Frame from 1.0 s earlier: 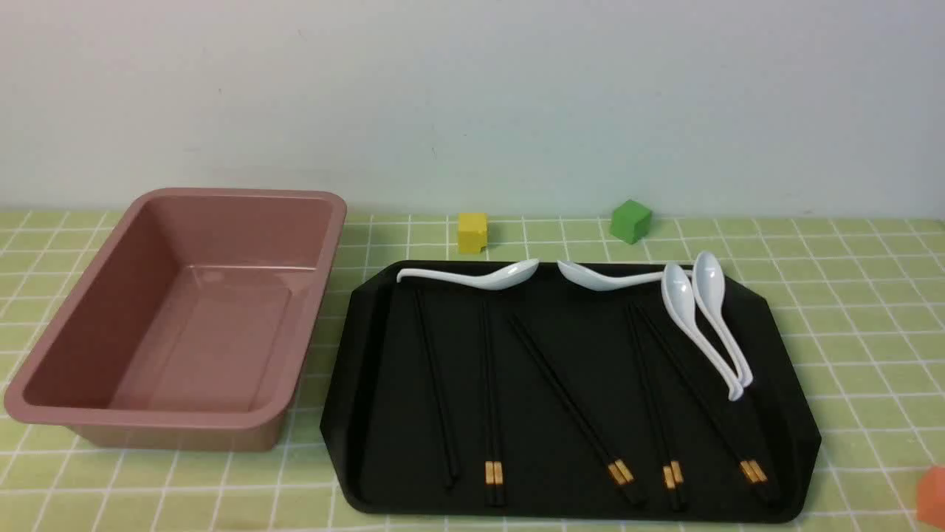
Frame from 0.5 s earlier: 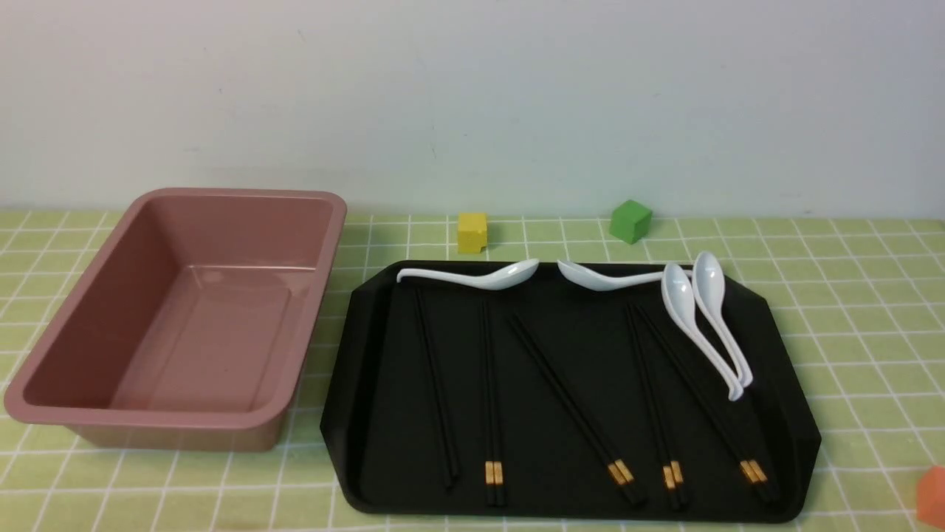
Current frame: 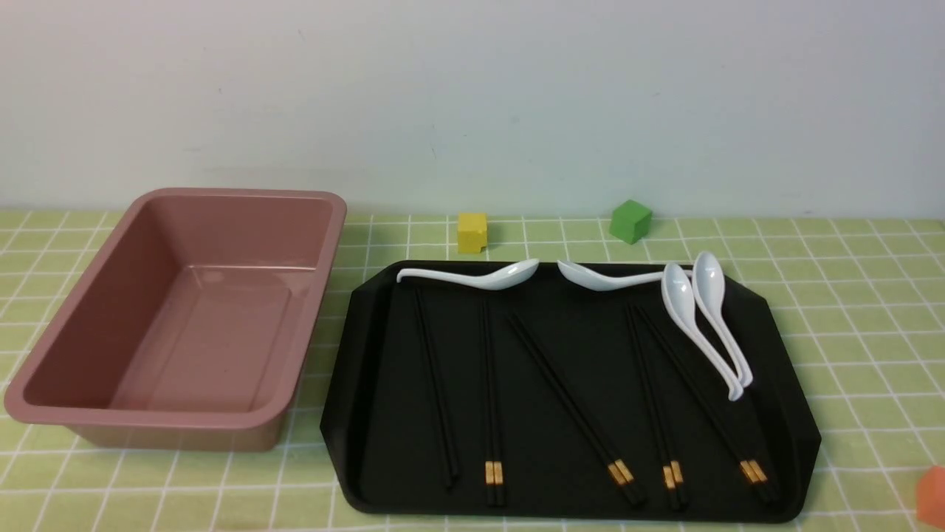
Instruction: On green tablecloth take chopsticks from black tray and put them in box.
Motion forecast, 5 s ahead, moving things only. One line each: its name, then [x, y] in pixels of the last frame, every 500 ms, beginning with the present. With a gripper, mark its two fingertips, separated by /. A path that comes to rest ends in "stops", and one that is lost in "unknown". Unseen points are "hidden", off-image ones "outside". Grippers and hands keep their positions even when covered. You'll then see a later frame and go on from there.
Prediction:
plain black chopstick: [433, 389] [433, 389] [433, 389] [433, 389] [433, 389] [433, 389] [433, 389] [433, 389] [424, 362] [271, 215] [174, 309]
plain black chopstick: [439, 384] [439, 384] [439, 384] [439, 384] [439, 384] [439, 384] [439, 384] [439, 384] [430, 358] [278, 211] [195, 307]
robot's left gripper: outside outside outside [17, 471]/[10, 456] [141, 517]/[141, 517] [370, 451]/[381, 447] [425, 413]/[466, 401] [428, 426]/[465, 419] [430, 402]/[441, 400] [193, 228]/[207, 226] [174, 342]/[188, 341]

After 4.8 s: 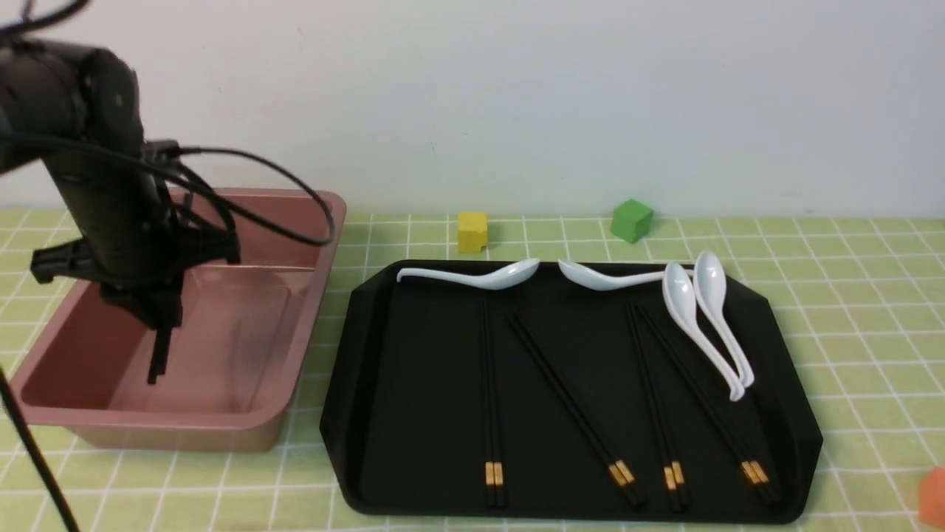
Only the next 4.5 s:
plain black chopstick: [168, 288] [182, 340] stops
plain black chopstick: [176, 284] [224, 341] [242, 338] stops
robot's left gripper: [163, 320]/[175, 319] [152, 334]/[183, 332] [68, 203]/[68, 203] [13, 359]/[14, 359] outside outside outside outside stops

